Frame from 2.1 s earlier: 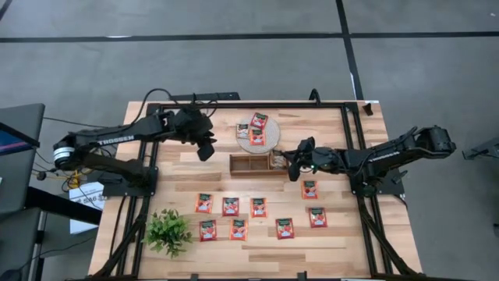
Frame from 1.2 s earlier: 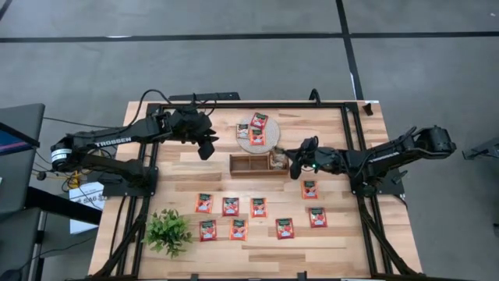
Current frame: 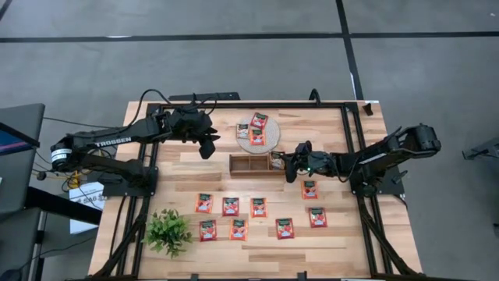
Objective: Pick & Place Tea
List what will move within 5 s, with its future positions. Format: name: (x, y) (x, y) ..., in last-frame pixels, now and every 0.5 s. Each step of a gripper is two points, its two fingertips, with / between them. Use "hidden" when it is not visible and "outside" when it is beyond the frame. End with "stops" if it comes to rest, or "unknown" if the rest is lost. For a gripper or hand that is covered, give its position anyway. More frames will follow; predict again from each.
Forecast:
robot's left gripper: (218, 131)/(220, 136) (218, 131)/(220, 136) (218, 131)/(220, 136) (218, 131)/(220, 136) (218, 131)/(220, 136) (218, 131)/(220, 136) (228, 124)/(230, 129) (244, 120)/(246, 125) (246, 101)/(249, 105) (234, 109)/(237, 113) (238, 109)/(240, 114)
robot's right gripper: (280, 156)/(280, 156) (280, 156)/(280, 156) (280, 154)/(280, 154) (278, 153)/(278, 153) (278, 154)/(278, 153) (279, 154)/(281, 151) (289, 141)/(289, 140) (301, 138)/(301, 138) (308, 140)/(308, 140) (313, 142)/(313, 141) (313, 142)/(313, 141)

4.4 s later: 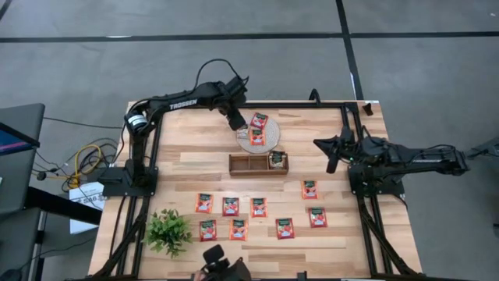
robot's left gripper: (233, 111)/(236, 115) (237, 109)/(240, 113) (240, 112)/(243, 116) (238, 119)/(242, 124) (235, 117)/(240, 122) (235, 120)/(240, 124) (235, 120)/(240, 125) (234, 126)/(239, 130) (234, 126)/(239, 130) (236, 126)/(237, 127) (235, 117)/(235, 117)

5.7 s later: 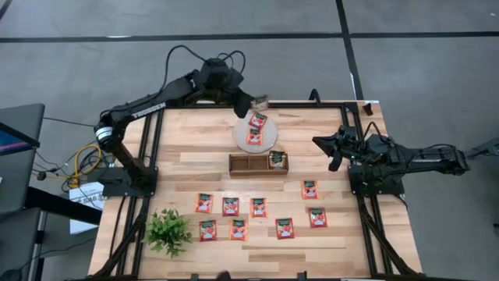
beige tea packet: (260, 103) (284, 129) (290, 146) (294, 144) (292, 146) (289, 147) (287, 147) stops
robot's left gripper: (254, 98)/(254, 98) (274, 120)/(274, 120) (281, 138)/(281, 138) (285, 136)/(285, 136) (286, 136)/(286, 136) (283, 136)/(283, 136) stops
robot's right gripper: (311, 140)/(312, 139) (308, 136)/(310, 131) (308, 136)/(309, 129) (307, 139)/(308, 132) (300, 142)/(301, 135) (301, 144)/(300, 137) (299, 146)/(299, 138) stops

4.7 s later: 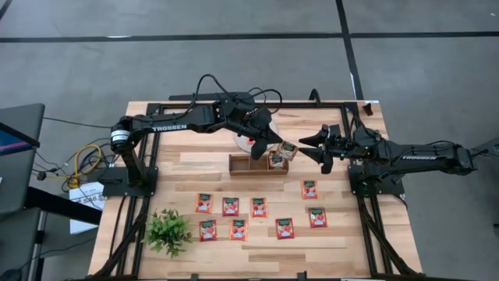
beige tea packet: (287, 151) (287, 151) (288, 149) (288, 148) (288, 148) (288, 148) (288, 148) (281, 156) (277, 159) stops
robot's left gripper: (282, 140)/(282, 140) (282, 139)/(282, 139) (282, 140)/(282, 140) (283, 140)/(283, 140) (283, 140)/(283, 140) (283, 139)/(283, 139) (281, 137)/(282, 141) (249, 128)/(252, 135) (242, 133)/(245, 139) (230, 128)/(232, 133) (226, 127)/(228, 133)
robot's right gripper: (298, 149)/(298, 141) (298, 149)/(298, 142) (298, 149)/(298, 141) (294, 149)/(295, 142) (295, 146)/(295, 143) (295, 145)/(295, 145) (295, 145)/(295, 145) (289, 152)/(289, 152) (281, 159)/(281, 159) stops

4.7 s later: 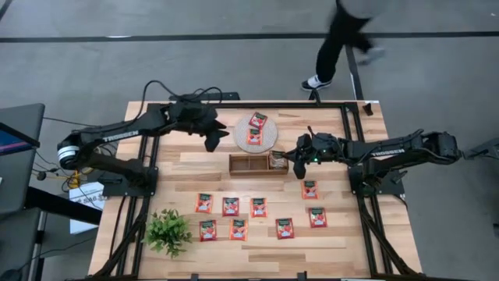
robot's right gripper: (282, 156)/(282, 156) (279, 157)/(279, 157) (279, 158)/(279, 158) (280, 158)/(280, 158) (280, 158)/(281, 156) (278, 151)/(278, 151) (279, 156)/(279, 156) (281, 151)/(281, 151) (311, 174)/(311, 174) (316, 180)/(317, 176) (317, 184)/(319, 177)

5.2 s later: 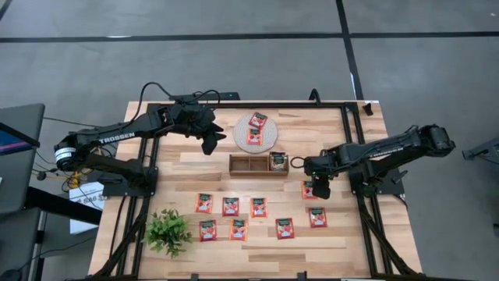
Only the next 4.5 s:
orange tea packet: (310, 190) (309, 190) (309, 190) (310, 189) (312, 185) (309, 177) (291, 169) (266, 164) (257, 162) (257, 163)
robot's left gripper: (224, 130)/(226, 136) (222, 133)/(224, 138) (220, 134)/(223, 140) (220, 134)/(222, 140) (220, 134)/(222, 140) (220, 134)/(223, 140) (220, 134)/(222, 140) (217, 133)/(219, 139) (216, 135)/(218, 141) (215, 136)/(216, 142)
robot's right gripper: (315, 183)/(317, 176) (312, 182)/(313, 175) (312, 184)/(313, 176) (313, 182)/(313, 178) (316, 178)/(316, 178) (318, 172)/(318, 172) (295, 159)/(295, 159) (265, 156)/(265, 156) (254, 156)/(254, 156) (256, 154)/(256, 154)

